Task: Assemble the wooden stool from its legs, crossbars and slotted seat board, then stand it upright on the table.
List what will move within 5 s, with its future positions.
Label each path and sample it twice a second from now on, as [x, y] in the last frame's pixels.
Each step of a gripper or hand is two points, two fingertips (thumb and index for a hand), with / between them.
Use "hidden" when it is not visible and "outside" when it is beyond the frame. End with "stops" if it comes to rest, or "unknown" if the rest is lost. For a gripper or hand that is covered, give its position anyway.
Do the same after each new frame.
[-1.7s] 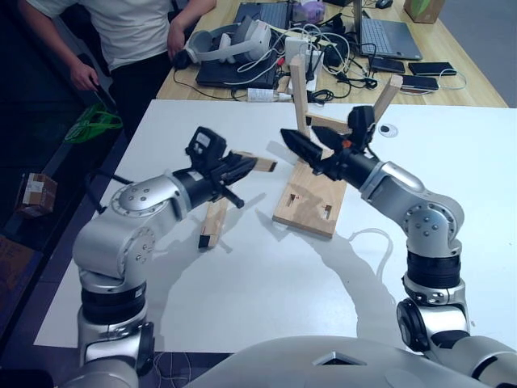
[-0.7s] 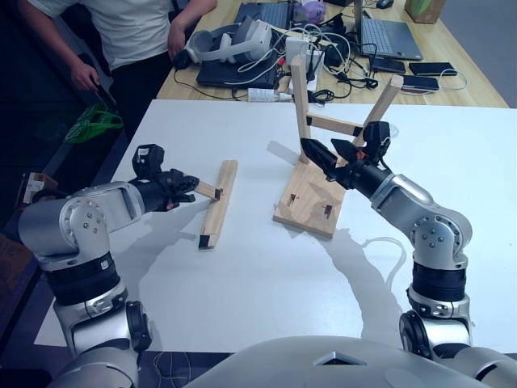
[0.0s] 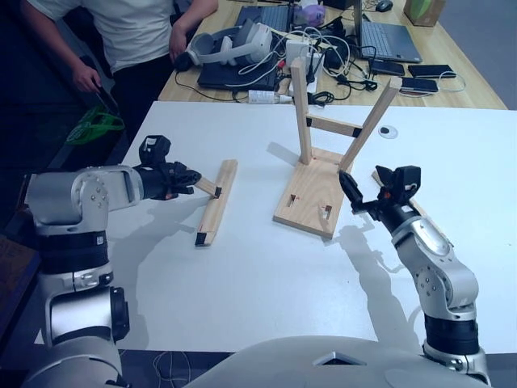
wooden stool leg: [217, 202] [223, 203] [228, 205] [233, 205] [236, 205] [236, 205] [236, 205] [236, 205] [242, 201] stops
short wooden crossbar: [201, 183] [211, 183] [221, 183] [228, 183] [230, 184] [228, 182] [228, 182] [228, 182] [235, 177] stops
left gripper: [196, 172]/[201, 175] [207, 172]/[214, 177] [219, 172]/[226, 179] [226, 172]/[235, 181] [226, 164]/[237, 177] [217, 124]/[235, 134] [197, 83]/[223, 86] [199, 95]/[224, 93] [205, 45]/[232, 58] [235, 107]/[256, 113] [248, 39]/[271, 65]
right gripper: [340, 171]/[376, 166] [338, 176]/[374, 169] [336, 181]/[373, 173] [334, 183]/[371, 175] [334, 183]/[372, 175] [339, 181]/[377, 174] [349, 184]/[386, 179] [352, 184]/[389, 179] [351, 187]/[387, 181] stops

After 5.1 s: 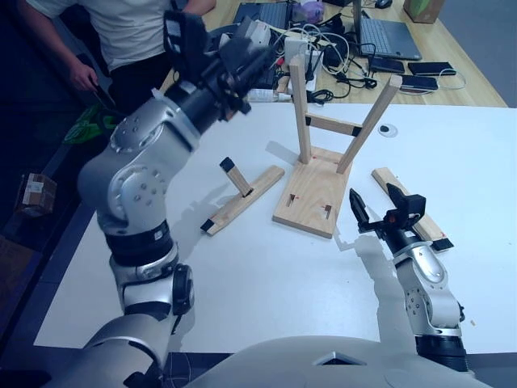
wooden stool leg: [244, 200] [238, 193] [233, 188] [216, 160] [196, 125] [251, 111] [306, 97] [321, 101] [343, 123] [365, 145] [382, 177]
short wooden crossbar: [237, 176] [224, 174] [214, 173] [190, 142] [160, 103] [221, 76] [282, 48] [301, 56] [319, 89] [337, 123] [350, 160]
left gripper: [250, 18]/[273, 48] [226, 100]/[247, 121] [209, 175]/[227, 188] [194, 165]/[208, 174] [173, 139]/[184, 146] [217, 129]/[224, 119] [262, 120]/[263, 93] [266, 115]/[272, 93] [247, 99]/[270, 105] [229, 84]/[267, 117] [232, 126]/[265, 138]
right gripper: [351, 188]/[387, 183] [350, 189]/[386, 184] [350, 190]/[386, 184] [356, 180]/[387, 180] [364, 167]/[388, 175] [363, 118]/[372, 143] [363, 68]/[355, 111] [364, 76]/[360, 109] [379, 99]/[375, 126] [393, 122]/[390, 142] [406, 154]/[403, 173]

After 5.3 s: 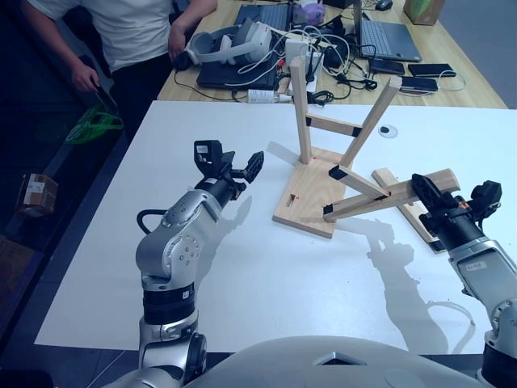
slotted wooden seat board: [313, 192] [323, 187] [326, 181] [309, 179] [301, 181] [298, 183] [300, 183] [302, 182] [302, 178] stops
wooden stool leg: [393, 196] [398, 178] [395, 159] [371, 155] [360, 152] [362, 154] [362, 156] [362, 157] [358, 155] stops
short wooden crossbar: [359, 183] [358, 176] [351, 168] [330, 169] [321, 171] [320, 174] [319, 175] [317, 174] [314, 170] [312, 166] [312, 166]
wooden stool leg: [411, 209] [411, 209] [411, 209] [411, 209] [411, 209] [411, 209] [411, 209] [411, 209] [411, 209] [411, 209] [391, 209]
wooden stool leg: [301, 108] [299, 110] [290, 111] [264, 113] [249, 117] [243, 119] [250, 117] [256, 114] [259, 108] [262, 103] [262, 103]
wooden stool leg: [371, 123] [366, 114] [354, 105] [326, 102] [309, 102] [307, 102] [314, 104] [320, 104] [324, 100] [327, 97] [327, 97]
short wooden crossbar: [334, 125] [331, 121] [322, 115] [296, 115] [281, 117] [277, 118] [283, 118] [289, 117] [292, 112] [295, 108] [295, 108]
left gripper: [234, 151]/[263, 151] [236, 148]/[265, 146] [240, 142]/[269, 141] [242, 137]/[270, 136] [236, 132]/[266, 133] [218, 128]/[254, 130] [221, 125]/[258, 128] [224, 123]/[261, 126] [222, 121]/[259, 124] [221, 119]/[258, 121] [224, 116]/[261, 120]
right gripper: [413, 174]/[411, 191] [409, 155]/[412, 167] [397, 137]/[405, 142] [370, 135]/[380, 134] [355, 136]/[368, 137] [347, 155]/[364, 154] [345, 116]/[362, 115] [349, 97]/[367, 95] [380, 159]/[402, 153] [403, 218]/[429, 208] [389, 220]/[406, 210]
human hand on the left: [99, 85]/[96, 91] [99, 87]/[97, 93] [98, 88]/[96, 95] [98, 89]/[95, 96] [97, 90]/[94, 96] [95, 85]/[93, 91] [98, 88]/[96, 94] [100, 88]/[98, 95] [99, 77]/[99, 87] [97, 69]/[99, 81] [93, 70]/[95, 82]

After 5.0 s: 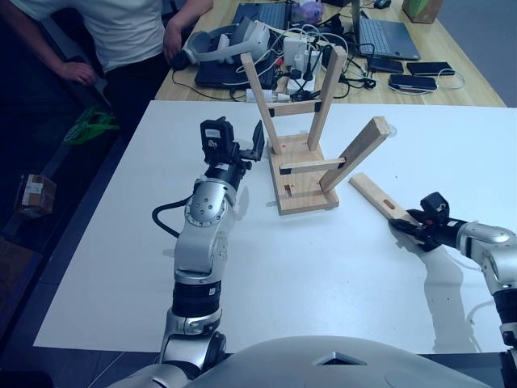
wooden stool leg: [391, 209] [433, 87] hidden [337, 8] [330, 16] [294, 74] [328, 116] [362, 158] [380, 179] stops
left gripper: [224, 116]/[261, 120] [198, 86]/[243, 91] outside outside [279, 0]/[303, 0] [254, 0]/[279, 0] [233, 65]/[261, 65] [212, 130]/[243, 131] [200, 167]/[233, 168] stops
right gripper: [389, 220]/[406, 210] [424, 110]/[452, 108] [330, 0]/[372, 0] [315, 29]/[357, 0] [315, 44]/[351, 8] [295, 121]/[326, 101] [326, 150]/[353, 137] [357, 178]/[380, 174] [373, 192]/[393, 192] stops
human hand on the left: [93, 70]/[95, 82] [103, 67]/[107, 78] [98, 65]/[100, 76] [87, 62]/[94, 74] [102, 64]/[105, 76] [104, 66]/[109, 78] [105, 68]/[110, 79] [106, 69]/[111, 80] [107, 70]/[111, 80] [105, 68]/[111, 78] [103, 66]/[111, 75]
human hand on the right: [165, 58]/[170, 64] outside outside outside outside outside outside outside [165, 64]/[170, 72] [176, 51]/[177, 60] [188, 39]/[184, 49]

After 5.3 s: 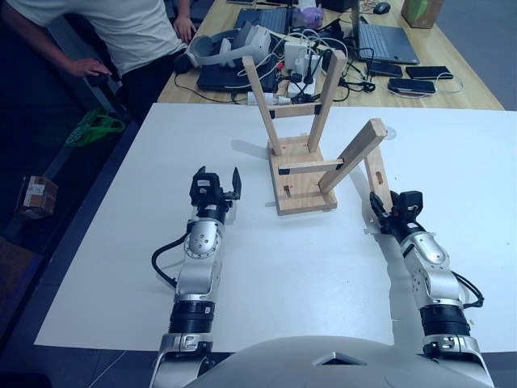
wooden stool leg: [378, 179] [375, 180] [372, 181] [368, 183] [394, 141] [431, 48] [338, 18] [312, 59] [295, 100] [296, 160] [296, 214]
left gripper: [204, 166]/[236, 167] [206, 167]/[235, 168] [207, 169]/[235, 170] [208, 171]/[234, 171] [208, 120]/[230, 119] [214, 17]/[231, 14] [251, 4]/[275, 2] [275, 23]/[296, 11] [290, 64]/[307, 46] [284, 139]/[296, 121] [272, 195]/[280, 180]
right gripper: [371, 192]/[391, 191] [367, 192]/[387, 190] [363, 193]/[384, 190] [359, 194]/[380, 189] [389, 158]/[408, 155] [421, 79]/[448, 73] [333, 57]/[364, 30] [323, 105]/[348, 79] [316, 148]/[337, 123] [315, 196]/[330, 172] [312, 236]/[321, 216]

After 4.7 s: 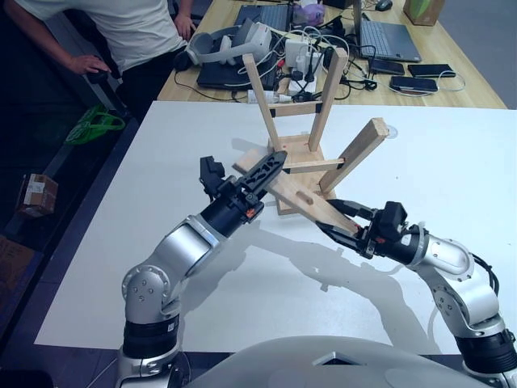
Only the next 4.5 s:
wooden stool leg: [297, 195] [296, 227] [291, 224] [292, 218] [292, 218] [291, 218] [270, 198] [250, 178] [234, 170] [232, 165]
left gripper: [277, 169]/[287, 151] [269, 213]/[275, 200] [269, 213]/[276, 199] [277, 214]/[285, 201] [276, 211]/[284, 198] [271, 207]/[279, 194] [247, 190]/[253, 176] [222, 173]/[227, 158] [206, 166]/[209, 151] [208, 158]/[212, 144]
right gripper: [315, 221]/[326, 200] [309, 246]/[317, 227] [304, 242]/[311, 225] [304, 237]/[312, 220] [304, 236]/[312, 219] [307, 232]/[314, 217] [319, 217]/[328, 205] [332, 203]/[343, 194] [339, 193]/[351, 186] [347, 185]/[359, 179]

